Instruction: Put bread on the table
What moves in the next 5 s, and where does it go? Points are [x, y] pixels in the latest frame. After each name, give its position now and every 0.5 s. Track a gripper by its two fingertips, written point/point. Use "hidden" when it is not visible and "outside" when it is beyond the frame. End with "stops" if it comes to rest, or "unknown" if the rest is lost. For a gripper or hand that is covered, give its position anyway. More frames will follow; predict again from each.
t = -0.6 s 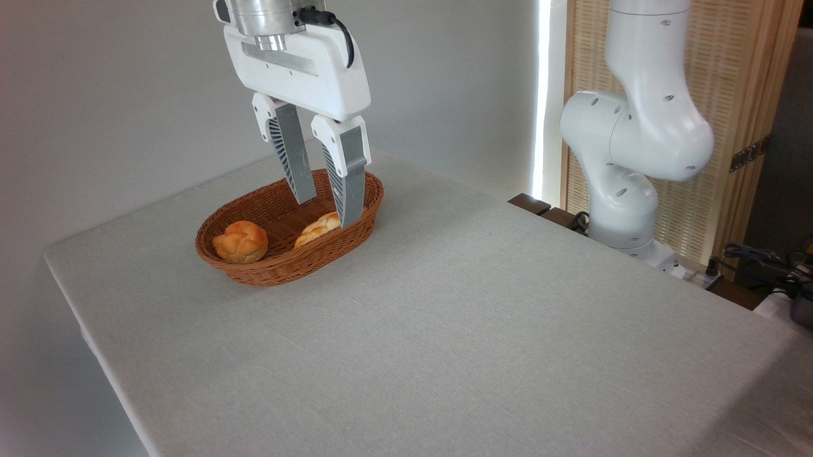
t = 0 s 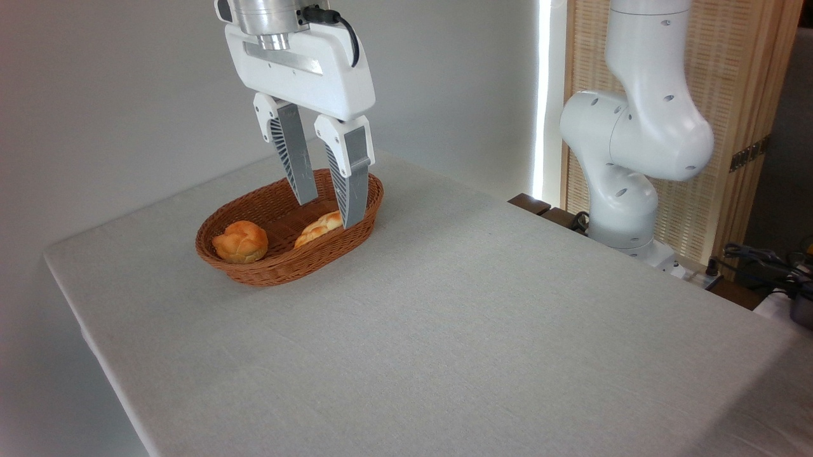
robot gripper: [307, 201]/[353, 226] [310, 200]/[353, 224] [313, 199]/[353, 223] [316, 198]/[353, 221] [306, 193]/[338, 215] [306, 203]/[337, 225] [311, 211]/[338, 231] [319, 216]/[341, 232] stops

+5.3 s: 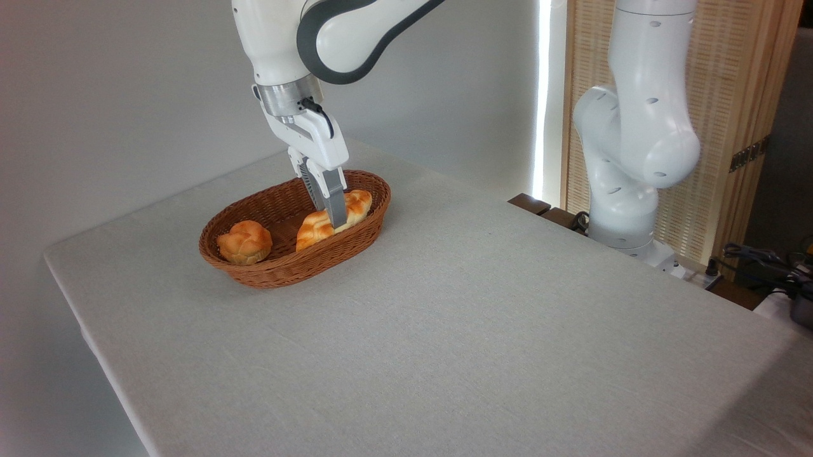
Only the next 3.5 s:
long braided bread loaf: [333, 221] [309, 218] [333, 298] [323, 307] stops
robot gripper: [325, 215]/[339, 226] [299, 208]/[315, 220] [302, 244]/[319, 256] [307, 227]/[332, 243] [319, 213]/[349, 232] [319, 208]/[356, 231] [313, 209]/[357, 235] [315, 212]/[358, 237]

